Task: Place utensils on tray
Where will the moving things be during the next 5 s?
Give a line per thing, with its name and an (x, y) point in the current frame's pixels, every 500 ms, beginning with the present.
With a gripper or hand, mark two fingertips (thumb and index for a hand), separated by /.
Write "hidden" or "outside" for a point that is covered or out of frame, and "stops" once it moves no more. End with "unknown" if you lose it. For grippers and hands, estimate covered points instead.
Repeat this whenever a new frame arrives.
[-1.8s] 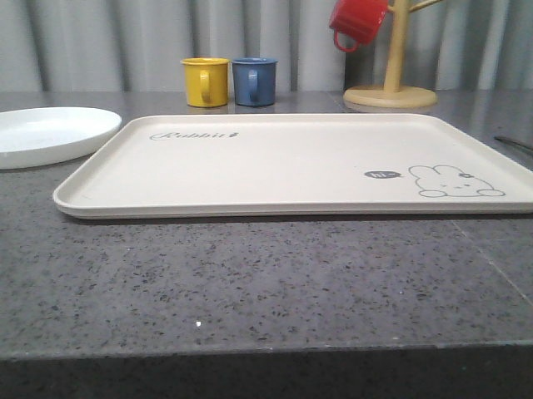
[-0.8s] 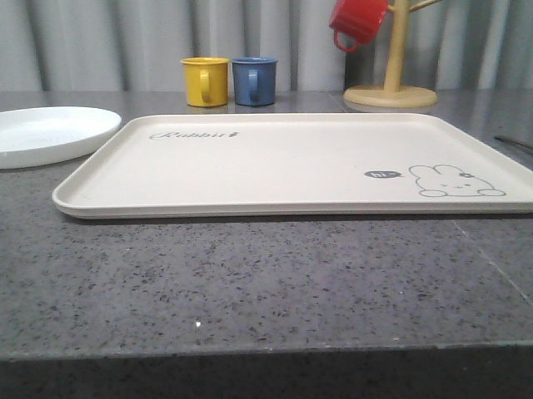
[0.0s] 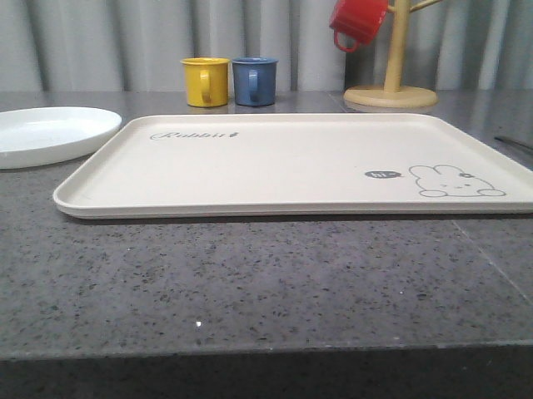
white plate: (30, 137) (30, 137) (30, 137) (30, 137) (30, 137) (30, 137) (42, 71) (119, 59) (214, 90) (220, 151) (221, 158)
robot's left gripper: outside outside outside outside outside outside outside (47, 57)/(48, 56) (129, 79)/(130, 78) (140, 140)/(146, 137) (111, 75)/(139, 65)

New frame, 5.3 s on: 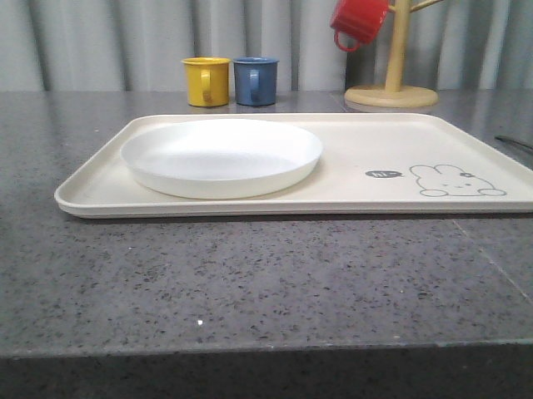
metal fork: (531, 154) (531, 154) (531, 154) (531, 154) (531, 154) (531, 153) (519, 136) (433, 113) (375, 156) (372, 160) (372, 160)
robot's right gripper: outside outside outside outside (531, 150)/outside outside outside (386, 106)/(393, 106) (346, 154)/(354, 155) (329, 146)/(359, 150) (437, 68)/(469, 65)

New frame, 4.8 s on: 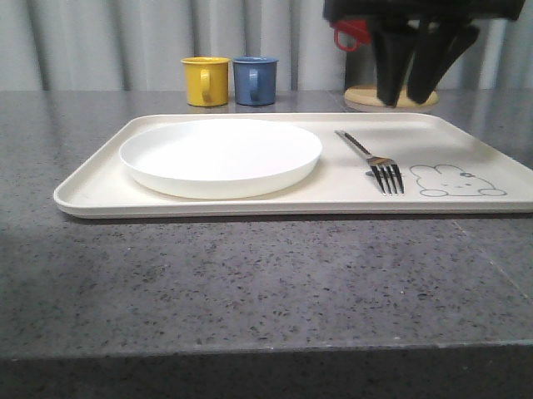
metal chopsticks: hidden hidden hidden hidden hidden (493, 115) (420, 148) (415, 157) stops
robot's right gripper: (368, 107)/(398, 105) outside outside outside outside (470, 120)/(484, 120) (411, 157)/(426, 159) (396, 154)/(425, 158) outside outside outside

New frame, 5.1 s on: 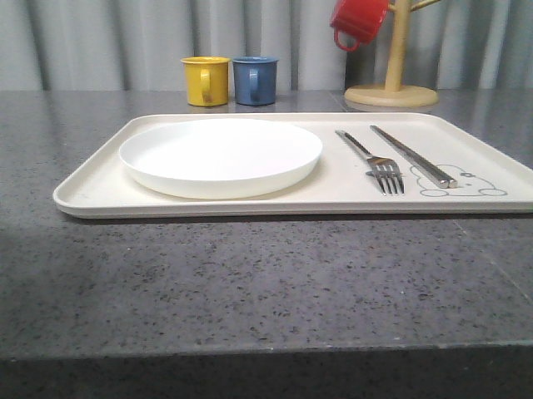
metal spoon: hidden hidden (531, 125) (483, 136) (470, 152) (470, 159) stops
robot's right gripper: outside outside outside (453, 139)/(459, 140) (437, 146)/(462, 150) (439, 105)/(467, 109) (504, 22)/outside outside stops

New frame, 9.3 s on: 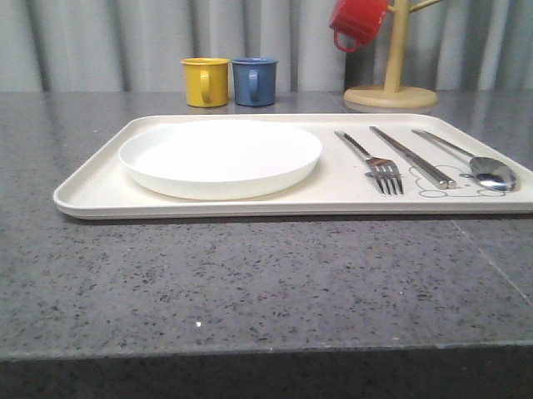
white plate: (221, 158) (221, 158) (221, 158) (221, 158) (221, 158) (221, 158) (221, 158) (221, 158) (221, 158) (148, 151) (51, 141)
human hand: outside outside outside outside outside outside outside outside (459, 144)/(380, 151) (429, 135)/(364, 141) (390, 123)/(344, 127)

